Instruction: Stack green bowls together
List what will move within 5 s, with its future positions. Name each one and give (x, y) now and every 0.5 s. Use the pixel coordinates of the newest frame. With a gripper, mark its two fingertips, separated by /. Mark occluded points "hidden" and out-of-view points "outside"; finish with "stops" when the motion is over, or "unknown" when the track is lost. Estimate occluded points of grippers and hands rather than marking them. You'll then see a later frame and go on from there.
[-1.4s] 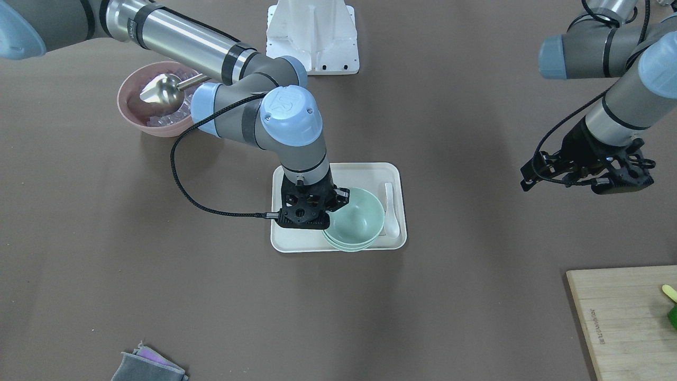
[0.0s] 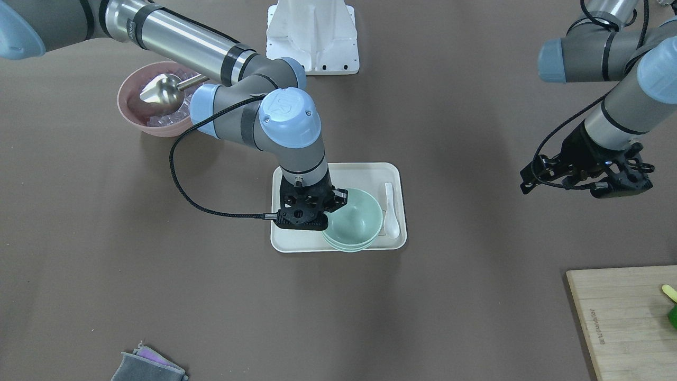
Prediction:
robot's left gripper: (563, 188)/(525, 191) (563, 188)/(524, 191) (563, 188)/(524, 191) (563, 188)/(524, 191) (563, 188)/(524, 191) (563, 189)/(524, 192) (566, 189)/(527, 192) (589, 189)/(549, 192) (645, 183)/(605, 188) outside/(662, 170) outside/(673, 166)
robot's right gripper: (321, 217)/(319, 217) (322, 216)/(320, 216) (322, 215)/(320, 215) (322, 215)/(320, 215) (322, 214)/(320, 214) (333, 213)/(307, 213) (329, 209)/(288, 209) (267, 193)/(225, 194) (159, 195)/(114, 200) (37, 193)/outside outside

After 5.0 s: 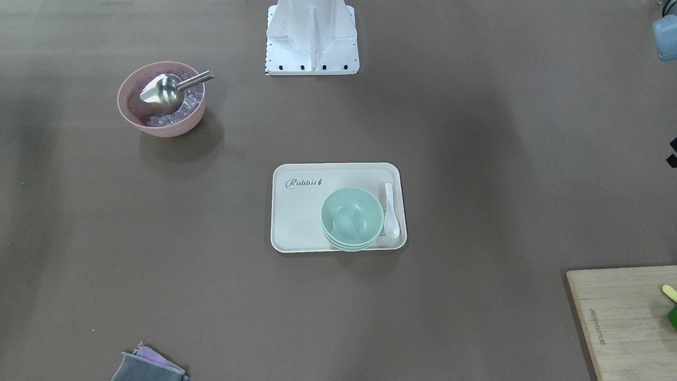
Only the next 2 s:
robot's left gripper: outside/(673, 165) outside outside outside outside

